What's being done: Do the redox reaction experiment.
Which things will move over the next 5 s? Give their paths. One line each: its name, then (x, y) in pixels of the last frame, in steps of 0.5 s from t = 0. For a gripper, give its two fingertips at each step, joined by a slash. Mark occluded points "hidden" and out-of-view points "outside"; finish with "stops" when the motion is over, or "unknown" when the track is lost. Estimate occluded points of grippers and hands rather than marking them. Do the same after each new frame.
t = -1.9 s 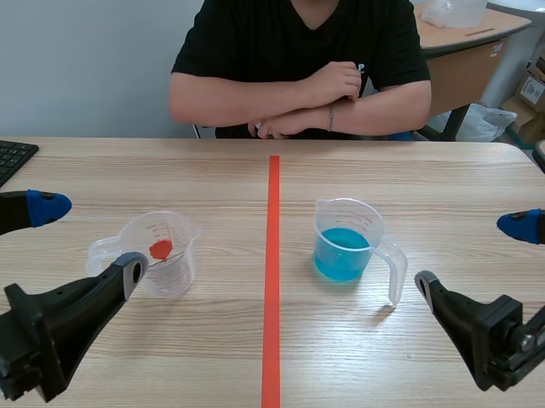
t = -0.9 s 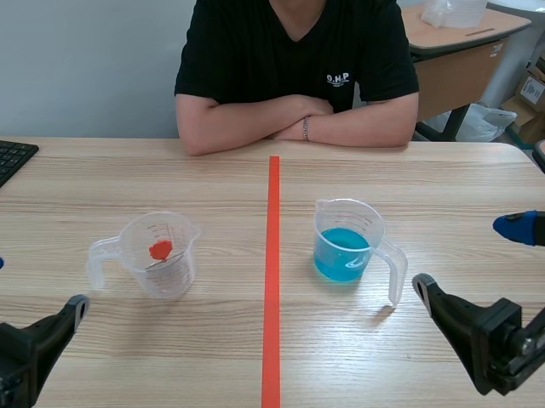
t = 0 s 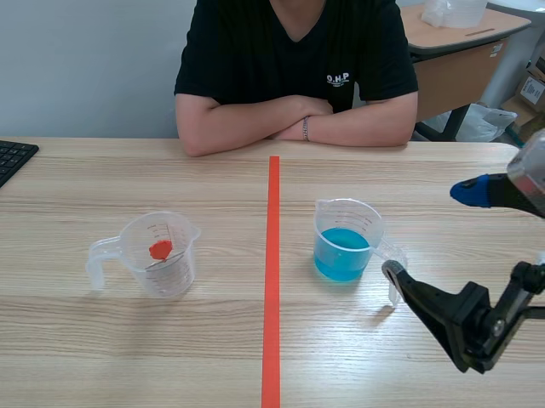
metal plate with red clip: (163, 258) (163, 258) (163, 258) (163, 258) (163, 258) (163, 258) (165, 249) (166, 239) (170, 207) (162, 156) (236, 120)
robot's right gripper: (389, 263)/(451, 194) (281, 274)/(329, 179) (216, 298)/(249, 193) (176, 280)/(201, 184) (146, 282)/(167, 189) (141, 284)/(161, 189) (146, 257)/(157, 207) (156, 214)/(158, 207) (154, 165)/(156, 162) (141, 91)/(142, 89) (201, 11)/(203, 9)

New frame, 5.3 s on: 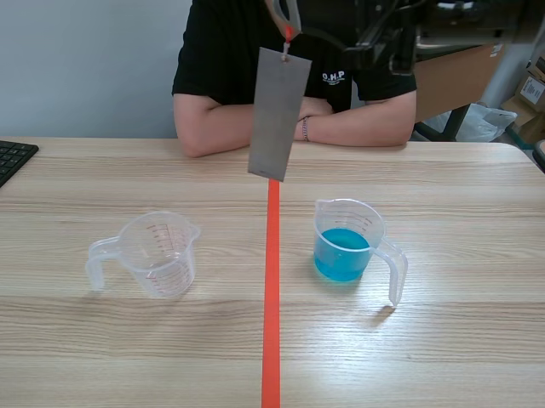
metal plate with red clip: (280, 99) (360, 111) (383, 116) (383, 118) (380, 120) stops
robot's left gripper: outside outside outside outside outside (25, 268)/(25, 268) (113, 170)/(113, 170) (223, 161)/(223, 161) (278, 175)/(278, 175) (311, 184)/(311, 184) (337, 179)/(337, 179)
robot's right gripper: outside (374, 25)/(376, 24) (397, 39)/(398, 38) (393, 40)/(395, 39) (393, 41)/(394, 40) (393, 42)/(394, 41) stops

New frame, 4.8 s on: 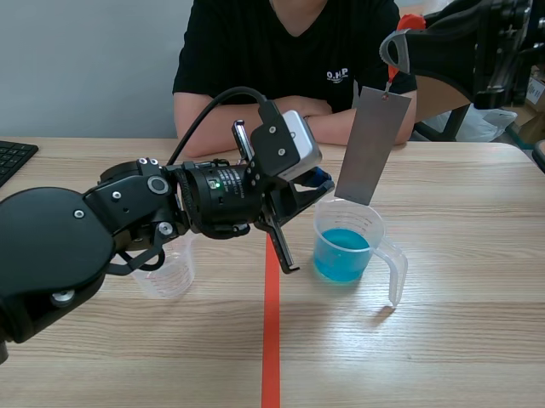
metal plate with red clip: (377, 123) (377, 123) (377, 123) (377, 123) (377, 123) (377, 123) (376, 125) (369, 153) (362, 181) (357, 200) (354, 206)
robot's left gripper: (327, 182)/(327, 182) (331, 189)/(331, 189) (326, 182)/(326, 182) (326, 182)/(326, 182) (323, 185)/(323, 185) (313, 184)/(313, 184) (178, 165)/(178, 165) outside outside outside outside
robot's right gripper: (390, 45)/(391, 43) (390, 45)/(391, 43) (390, 45)/(391, 43) (390, 45)/(391, 43) (390, 45)/(391, 43) (390, 45)/(391, 43) (389, 48)/(390, 46) (378, 82)/(379, 81) (367, 114)/(369, 112) (356, 157)/(358, 156) (353, 161)/(354, 160)

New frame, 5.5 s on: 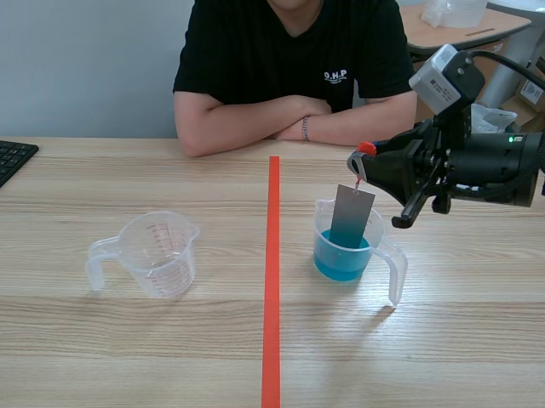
metal plate with red clip: (352, 212) (352, 212) (352, 215) (359, 189) (371, 156) (377, 120) (384, 108) stops
robot's left gripper: outside outside outside outside outside outside outside outside (71, 195)/(71, 195) (203, 181)/(203, 181) (264, 177)/(264, 177)
robot's right gripper: (353, 161)/(354, 160) (353, 161)/(354, 160) (351, 164)/(352, 163) (367, 130)/(368, 129) (377, 88)/(378, 87) (389, 38)/(390, 37) (401, 18)/(402, 17) stops

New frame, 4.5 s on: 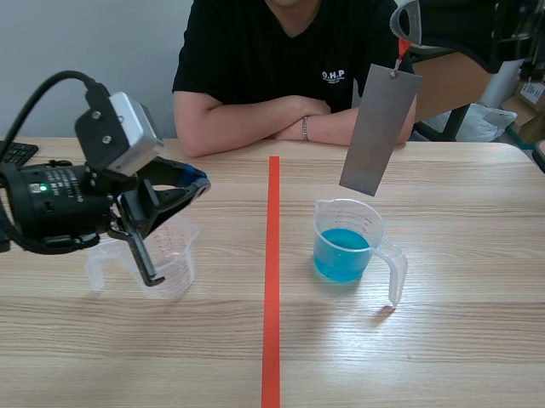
metal plate with red clip: (384, 106) (384, 107) (384, 107) (384, 107) (384, 107) (384, 107) (384, 107) (384, 107) (384, 109) (383, 125) (381, 140)
robot's left gripper: (203, 181)/(203, 181) (264, 177)/(264, 177) (301, 184)/(301, 184) (313, 184)/(313, 184) (320, 180)/(320, 180) (322, 180)/(322, 180) (322, 180)/(322, 180) (307, 183)/(307, 183) (178, 211)/(178, 211) outside outside
robot's right gripper: (401, 16)/(402, 15) (401, 16)/(402, 15) (401, 16)/(402, 15) (401, 16)/(402, 15) (401, 16)/(402, 15) (401, 16)/(402, 15) (401, 16)/(402, 15) (401, 15)/(402, 14) (401, 15)/(402, 14) (393, 45)/(395, 44) (391, 64)/(392, 63)

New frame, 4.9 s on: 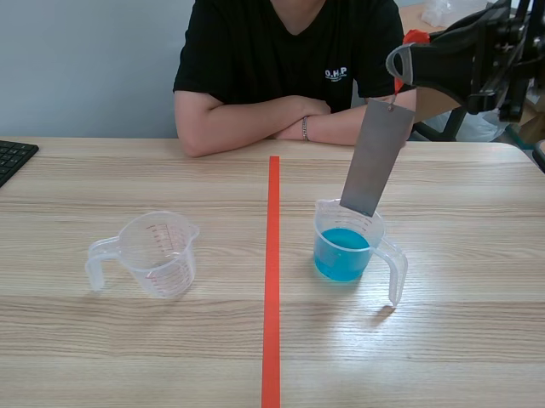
metal plate with red clip: (381, 137) (377, 155) (366, 181) (353, 212) (353, 212) (353, 212) (353, 212) (361, 189) (369, 165) (374, 145) (376, 129)
robot's right gripper: (394, 59)/(395, 58) (385, 87)/(386, 86) (369, 123)/(370, 122) (356, 161)/(357, 160) (355, 162)/(356, 160) (355, 161)/(356, 160) (355, 161)/(356, 160) (356, 161)/(357, 160) (377, 110)/(378, 109) (387, 66)/(388, 65) (393, 20)/(394, 19)

